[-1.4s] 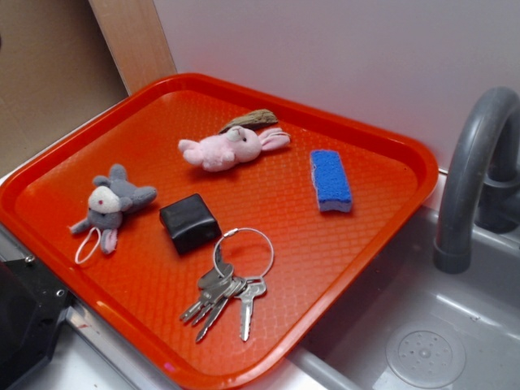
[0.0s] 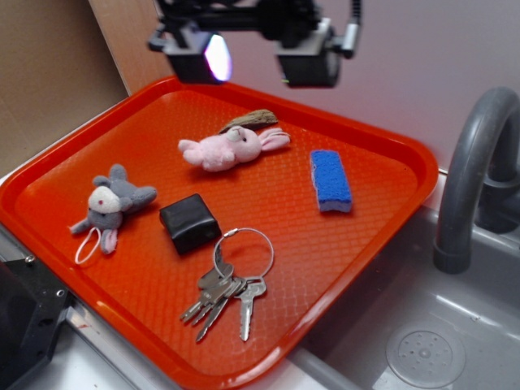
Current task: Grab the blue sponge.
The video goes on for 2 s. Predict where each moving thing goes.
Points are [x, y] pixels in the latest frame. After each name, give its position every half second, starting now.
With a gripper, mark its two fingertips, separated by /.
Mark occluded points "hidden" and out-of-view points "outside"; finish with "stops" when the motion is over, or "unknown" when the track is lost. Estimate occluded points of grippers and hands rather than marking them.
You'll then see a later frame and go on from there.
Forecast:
blue sponge: [331, 180] [331, 180] [331, 180] [290, 157] [223, 117]
robot's right gripper: [218, 72]/[300, 72] [267, 120]/[342, 119] [293, 159]/[360, 158] [333, 188]/[384, 190] [225, 112]/[264, 127]

